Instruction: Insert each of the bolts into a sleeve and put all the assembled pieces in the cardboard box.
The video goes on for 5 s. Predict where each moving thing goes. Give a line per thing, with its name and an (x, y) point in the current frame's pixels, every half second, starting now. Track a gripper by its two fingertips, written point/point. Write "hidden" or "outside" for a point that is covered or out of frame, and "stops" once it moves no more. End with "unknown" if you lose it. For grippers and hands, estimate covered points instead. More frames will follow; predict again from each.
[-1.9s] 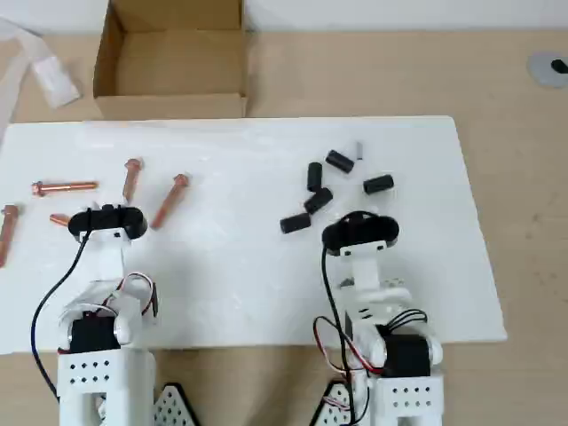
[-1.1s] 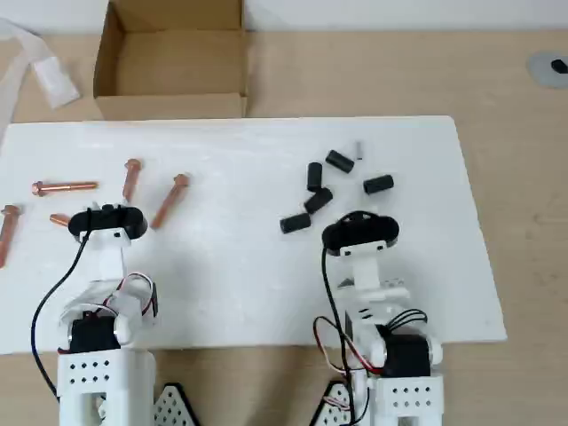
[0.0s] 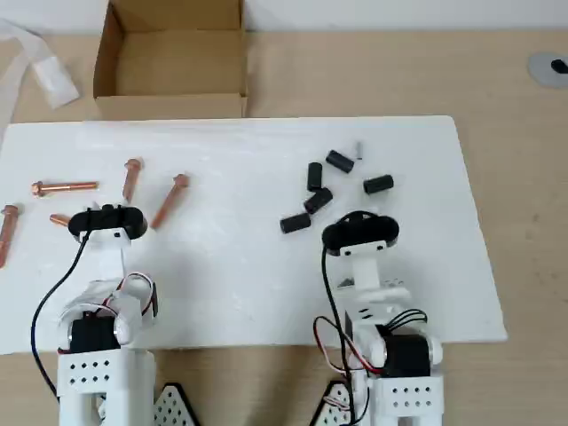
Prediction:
left gripper: (108, 229)/(119, 229) (108, 229)/(119, 229) (108, 229)/(119, 229) (80, 235)/(99, 232) (35, 240)/(58, 230) (0, 236)/(18, 219) (0, 228)/(17, 214) (1, 228)/(19, 215) (2, 227)/(19, 215) (4, 225)/(19, 214) (1, 232)/(4, 222)
right gripper: (351, 240)/(362, 239) (351, 240)/(362, 239) (351, 240)/(362, 239) (358, 251)/(371, 249) (367, 246)/(382, 245) (369, 224)/(384, 224) (361, 222)/(377, 221) (358, 222)/(374, 221) (348, 224)/(364, 222) (336, 227)/(353, 223) (316, 236)/(333, 222)

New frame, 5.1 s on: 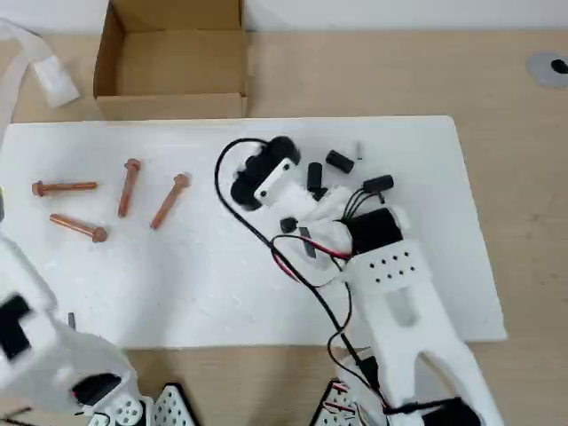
left gripper: (0, 233)/(0, 224) (0, 261)/(9, 251) (0, 261)/(0, 252) (0, 269)/(0, 260) (0, 268)/(0, 259) (0, 268)/(0, 259) (0, 268)/(0, 259) (0, 268)/(0, 259) (0, 266)/(0, 259) stops
right gripper: (313, 237)/(330, 222) (300, 232)/(314, 209) (305, 235)/(313, 208) (302, 237)/(310, 209) (299, 227)/(304, 203) (291, 239)/(297, 215) (279, 194)/(287, 175) (267, 171)/(276, 152) (279, 173)/(294, 156) (291, 176)/(312, 161) (297, 181)/(323, 167)

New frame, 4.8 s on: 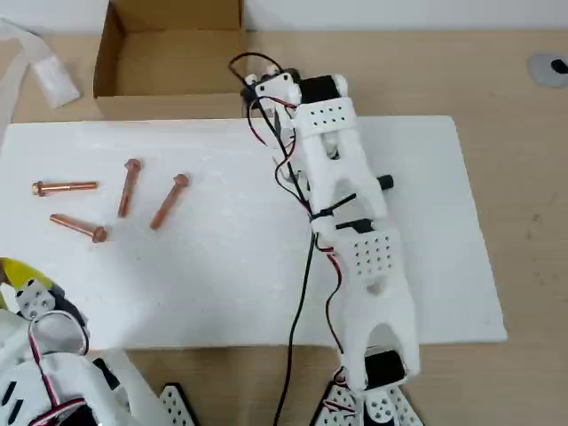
copper bolt: hidden hidden hidden hidden hidden hidden hidden (75, 195) (148, 158) (209, 146) (231, 154)
black sleeve: hidden hidden (314, 178) (314, 178) (316, 181) (308, 180) hidden hidden hidden (264, 195) (259, 192)
left gripper: (0, 263)/(1, 258) (0, 263)/(1, 258) (0, 263)/(1, 258) (0, 263)/(1, 258) (0, 263)/(1, 258) (0, 261)/(0, 256) (8, 230)/(16, 221) (44, 181)/(62, 169) (124, 143)/(142, 133) (186, 129)/(206, 121) (212, 135)/(233, 131)
right gripper: (298, 178)/(322, 163) (296, 185)/(325, 172) (298, 184)/(325, 173) (300, 184)/(324, 174) (306, 182)/(326, 175) (300, 180)/(317, 175) (279, 156)/(296, 150) (275, 164)/(292, 154) (278, 209)/(296, 198) (253, 201)/(272, 189) (248, 197)/(266, 185)

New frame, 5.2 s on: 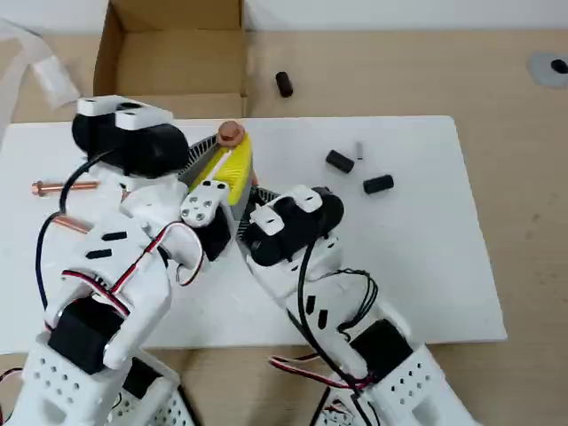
copper bolt: (242, 157) (240, 158) (240, 167) (244, 180) (251, 207) hidden (213, 38) hidden hidden hidden (215, 87)
black sleeve: (258, 195) (254, 195) (253, 197) (253, 200) (251, 204) hidden (211, 35) hidden hidden hidden (215, 83)
left gripper: (225, 138)/(245, 136) (223, 138)/(243, 136) (224, 147)/(243, 147) (225, 160)/(248, 161) (227, 184)/(259, 190) (162, 201)/(178, 200) (38, 197)/(47, 196) (49, 239)/(57, 240) (47, 234)/(54, 234) (24, 234)/(48, 224) (4, 196)/(29, 177)
right gripper: (248, 201)/(264, 188) (244, 201)/(261, 187) (244, 201)/(261, 187) (245, 203)/(263, 189) (246, 206)/(264, 191) (258, 149)/(277, 139) (201, 38)/(220, 30) (182, 32)/(201, 24) (199, 56)/(217, 48) (197, 54)/(229, 40) (228, 83)/(259, 70)

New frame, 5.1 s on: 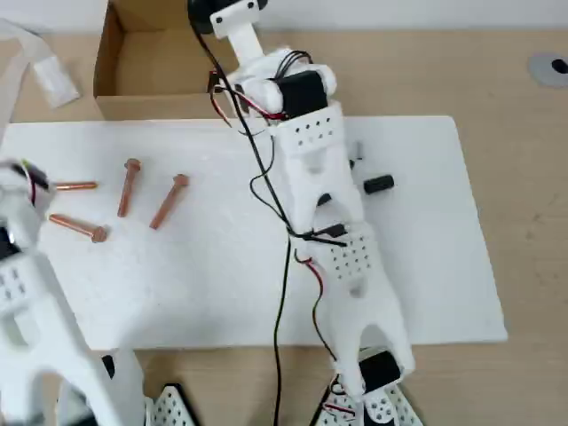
copper bolt: (64, 187) (64, 185) (68, 173) (80, 148) (86, 142) (86, 142) (86, 142) (86, 142) (77, 150) (61, 164) (78, 201)
left gripper: (0, 186)/(25, 166) (24, 199)/(44, 176) (50, 200)/(57, 178) (45, 186)/(53, 166) (33, 162)/(51, 136) (49, 162)/(69, 139) (58, 159)/(80, 137) (68, 160)/(91, 138) (64, 170)/(87, 155) (54, 181)/(74, 173) (48, 205)/(93, 191)
right gripper: (236, 91)/(266, 78) (260, 104)/(289, 92) (263, 107)/(291, 94) (263, 107)/(291, 95) (263, 107)/(291, 95) (263, 107)/(291, 95) (264, 115)/(292, 102) stops

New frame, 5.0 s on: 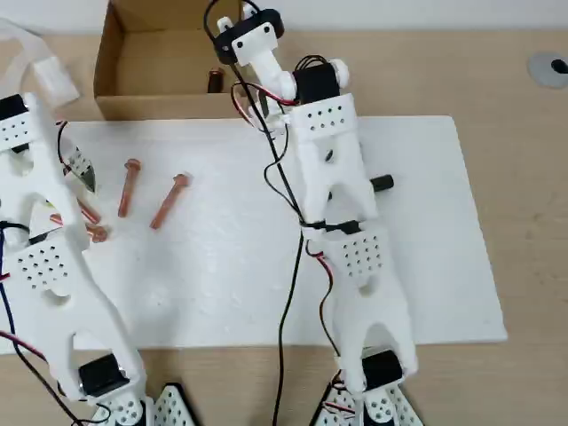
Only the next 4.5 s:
copper bolt: (78, 201) (78, 201) (81, 196) (77, 195) (71, 187) (78, 186) (87, 184) (90, 184) (88, 178) (73, 148)
copper bolt: (79, 228) (79, 228) (79, 228) (79, 228) hidden (10, 273) (11, 272) (18, 270) (23, 269) hidden
black sleeve: (318, 201) (318, 201) (318, 201) (318, 201) (318, 201) (317, 200) (317, 201) (316, 204) (310, 194) (283, 154)
left gripper: (48, 205)/(93, 191) (40, 197)/(82, 181) (65, 185)/(76, 186) (64, 183)/(76, 183) (62, 177)/(74, 175) (69, 175)/(82, 173) (80, 173)/(93, 171) (83, 172)/(96, 170) (80, 165)/(94, 164) (64, 130)/(79, 127)
right gripper: (264, 115)/(292, 103) (264, 115)/(292, 103) (264, 118)/(293, 106) (284, 165)/(313, 153) (292, 193)/(325, 182) (299, 195)/(330, 188) (310, 191)/(336, 193) (307, 194)/(328, 201) (302, 184)/(321, 191) (255, 139)/(275, 138)

